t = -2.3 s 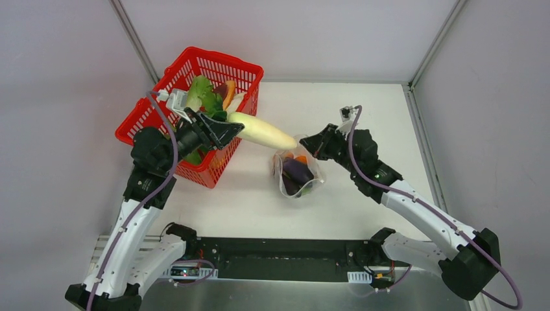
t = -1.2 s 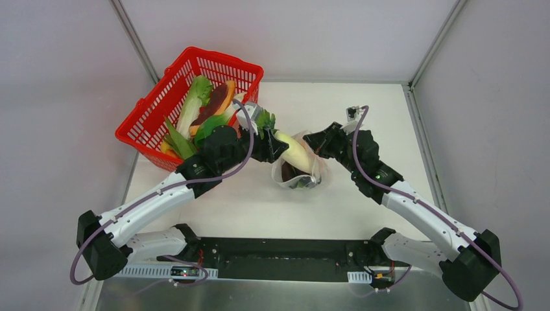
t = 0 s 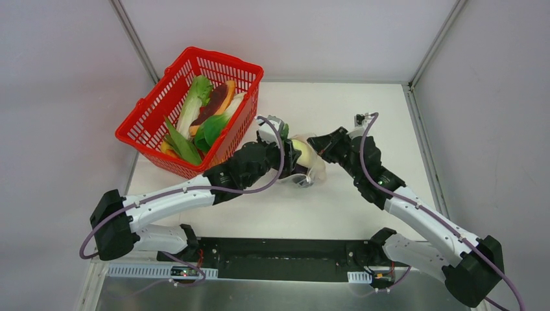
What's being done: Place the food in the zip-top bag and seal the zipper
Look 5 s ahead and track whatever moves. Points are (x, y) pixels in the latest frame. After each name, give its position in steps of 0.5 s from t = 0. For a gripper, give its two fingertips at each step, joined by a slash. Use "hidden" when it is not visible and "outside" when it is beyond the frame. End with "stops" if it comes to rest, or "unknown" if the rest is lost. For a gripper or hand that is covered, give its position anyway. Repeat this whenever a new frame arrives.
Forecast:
white radish with green leaves: (303, 155) (310, 164) (309, 159) (313, 161) (317, 159) (320, 156) (316, 157) (313, 157) (317, 157) (318, 155) (319, 154)
dark purple eggplant: (299, 174) (298, 175) (302, 175) (302, 175) (305, 172) (309, 169) (303, 168) (298, 169) (301, 171) (302, 166) (303, 162)
robot's left gripper: (285, 145)/(300, 151) (292, 156)/(306, 163) (279, 149)/(298, 162) (289, 146)/(305, 155) (300, 150)/(308, 154) (302, 147)/(309, 149) (289, 146)/(302, 149) (277, 137)/(295, 146) (269, 148)/(284, 155) (285, 150)/(285, 150) (289, 143)/(289, 143)
robot's right gripper: (309, 138)/(309, 138) (310, 138)/(310, 138) (312, 137)/(312, 137) (310, 138)/(310, 138) (310, 138)/(310, 138) (310, 139)/(310, 139) (311, 139)/(311, 139) (313, 133)/(313, 133) (311, 135)/(311, 135) (314, 133)/(316, 134) (315, 123)/(320, 124)

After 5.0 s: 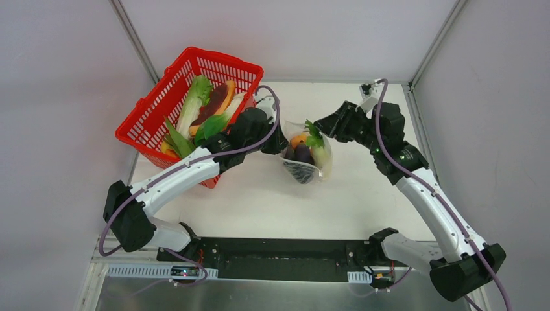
white radish with green leaves: (320, 152) (318, 165) (319, 166) (311, 173) (309, 172) (309, 170) (310, 170) (313, 165) (318, 158) (318, 166) (318, 171)
clear zip-top bag: (306, 155) (305, 164) (304, 166) (298, 172) (296, 172) (295, 170) (295, 169) (298, 167) (304, 160) (305, 164) (303, 172)
dark purple eggplant: (303, 161) (300, 172) (301, 174) (295, 176) (293, 175) (291, 174) (294, 173) (303, 171) (306, 171) (300, 173) (304, 177)
robot's right gripper: (315, 122)/(321, 124) (306, 132)/(312, 132) (310, 146)/(327, 145) (304, 149)/(315, 148) (306, 141)/(316, 141) (311, 142)/(320, 143) (311, 139)/(326, 141) (315, 131)/(322, 132) (315, 129)/(315, 129) (306, 147)/(306, 147) (299, 141)/(299, 141)

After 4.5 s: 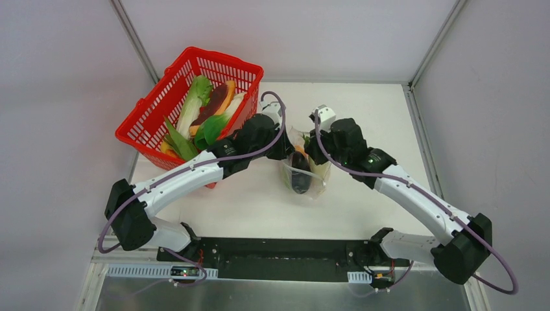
clear zip-top bag: (305, 164) (303, 172) (300, 176) (300, 170) (301, 168) (303, 166) (312, 164) (312, 164) (311, 164) (309, 163) (307, 162)
robot's left gripper: (294, 148)/(295, 149) (294, 149)/(295, 149) (291, 148)/(291, 149) (289, 145)/(290, 146) (288, 145)/(289, 145) (278, 138)/(288, 139) (249, 128)/(273, 132) (188, 122)/(217, 118) (183, 116)/(211, 110) (210, 71)/(232, 70) (219, 92)/(230, 93)
robot's right gripper: (306, 149)/(306, 149) (298, 143)/(298, 143) (293, 155)/(307, 147) (301, 145)/(319, 137) (319, 139)/(331, 139) (315, 141)/(315, 141) (316, 139)/(316, 139) (315, 138)/(315, 138) (315, 138)/(315, 138) (311, 139)/(311, 139) (305, 135)/(305, 135)

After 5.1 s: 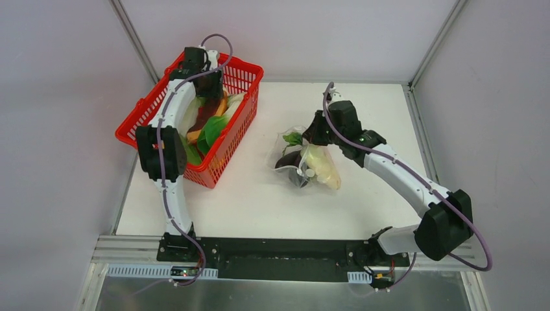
dark red and orange meat slab: (207, 115) (191, 123) (196, 123) stops
robot's left gripper: (212, 95)/(221, 96) (175, 95)/(193, 93) (211, 71)/(230, 73) (221, 94)/(238, 95) (234, 98)/(238, 100) (231, 97)/(231, 97) (224, 91)/(228, 91) (210, 79)/(229, 83) (214, 82)/(232, 89) (219, 88)/(226, 91) (225, 93)/(225, 93)
robot's right gripper: (304, 134)/(304, 134) (301, 133)/(301, 133) (299, 133)/(299, 133) (297, 134)/(297, 134) (295, 135)/(295, 135) (295, 134)/(295, 134) (295, 134)/(295, 134) (293, 135)/(294, 135) stops

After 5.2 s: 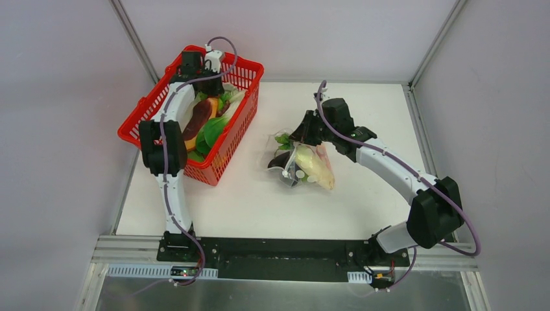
clear zip-top bag: (300, 161) (300, 161) (301, 160) (300, 162) (302, 163) (305, 164) (303, 172) (302, 174) (302, 170) (301, 162) (296, 159)
white oyster mushroom: (227, 88) (224, 82) (245, 99) (282, 141) (289, 153) (294, 158) (293, 174) (294, 176) (296, 169) (301, 161) (299, 156)
dark purple eggplant: (288, 167) (288, 167) (289, 165) (290, 168) (292, 169) (295, 171) (298, 186) (298, 188) (299, 185) (301, 179) (297, 176)
robot's left gripper: (224, 90)/(225, 90) (215, 78)/(215, 78) (240, 98)/(240, 99) (276, 138)/(276, 138) (284, 154)/(285, 155) (278, 143)/(292, 152) (271, 141)/(287, 153) (276, 156)/(283, 162) (282, 155)/(283, 156) (279, 143)/(279, 143) (278, 140)/(278, 140)
robot's right gripper: (290, 137)/(291, 137) (291, 136)/(291, 136) (294, 135)/(295, 135) (298, 136)/(298, 136) (300, 137)/(300, 137) (306, 136)/(306, 136) (306, 147)/(306, 147) (307, 150)/(308, 150) (307, 147)/(308, 147) (317, 144)/(329, 141) (321, 161)/(333, 158)

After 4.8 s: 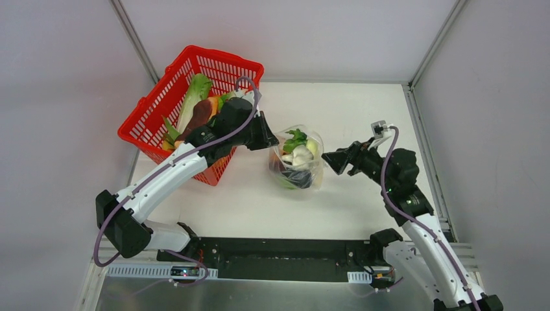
white radish with green leaves: (309, 153) (308, 152) (308, 152) (310, 151) (308, 150) (307, 151) (310, 157) (315, 166) (315, 169) (315, 169) (312, 167)
clear zip-top bag: (297, 159) (296, 158) (296, 158) (298, 156) (298, 157) (299, 159) (300, 162) (302, 167) stops
white oyster mushroom: (299, 156) (298, 156) (298, 155) (298, 154) (291, 156) (286, 157) (285, 156) (284, 158) stops
robot's left gripper: (277, 141)/(278, 141) (277, 138)/(277, 138) (277, 138)/(277, 138) (278, 138)/(278, 138) (262, 141)/(263, 141) (252, 136)/(269, 140) (311, 129)/(317, 144) (323, 149)/(321, 164) (328, 156)/(327, 160) stops
robot's right gripper: (323, 153)/(336, 150) (317, 171)/(326, 164) (313, 171)/(318, 166) (317, 163)/(317, 163) (324, 154)/(324, 154) (317, 158)/(317, 158) (317, 160)/(317, 160) stops

